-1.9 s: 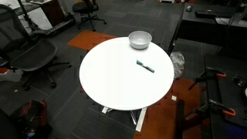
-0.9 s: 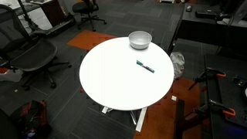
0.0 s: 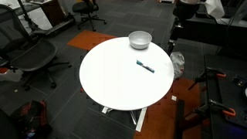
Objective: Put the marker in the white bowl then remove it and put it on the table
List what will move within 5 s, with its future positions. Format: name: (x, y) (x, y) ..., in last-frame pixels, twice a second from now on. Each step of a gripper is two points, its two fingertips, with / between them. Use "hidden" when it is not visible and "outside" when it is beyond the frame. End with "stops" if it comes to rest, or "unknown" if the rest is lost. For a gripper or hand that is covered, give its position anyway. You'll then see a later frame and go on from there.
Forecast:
teal-capped marker: (145, 66) (145, 66) (145, 66) (145, 66) (145, 66) (146, 66) (146, 66) (143, 60) (141, 41) (141, 28) (141, 29)
gripper: (171, 33)/(169, 44) (159, 44)/(155, 54) (151, 51)/(146, 61) (149, 55)/(143, 64) (148, 58)/(142, 67) (146, 62)/(143, 67) (145, 64)/(144, 66) (141, 59)/(140, 61) (140, 39)/(139, 41) (140, 26)/(139, 28) (140, 25)/(139, 27)

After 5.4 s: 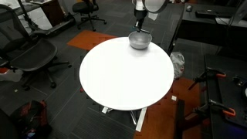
teal-capped marker: (141, 30) (139, 42) (139, 42) (139, 42) (139, 42) (139, 42) (139, 42) (139, 41) (138, 40) (137, 35) (134, 34)
gripper: (140, 30)/(139, 31) (140, 30)/(137, 35) (140, 27)/(135, 36) (140, 31)/(136, 39) (141, 34)/(137, 41) (141, 36)/(136, 43) (139, 38)/(136, 43) (138, 41)/(137, 43) (137, 40)/(136, 42) (135, 34)/(134, 35) (132, 31)/(131, 33)

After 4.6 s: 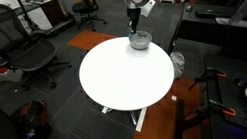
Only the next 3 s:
teal-capped marker: (137, 34) (133, 34) (125, 42) (118, 47) (113, 50) (112, 57) (112, 59)
gripper: (134, 32)/(133, 34) (130, 33)/(130, 34) (121, 41)/(121, 43) (114, 46)/(114, 48) (110, 49)/(110, 51) (108, 48)/(108, 54) (106, 39)/(106, 50)

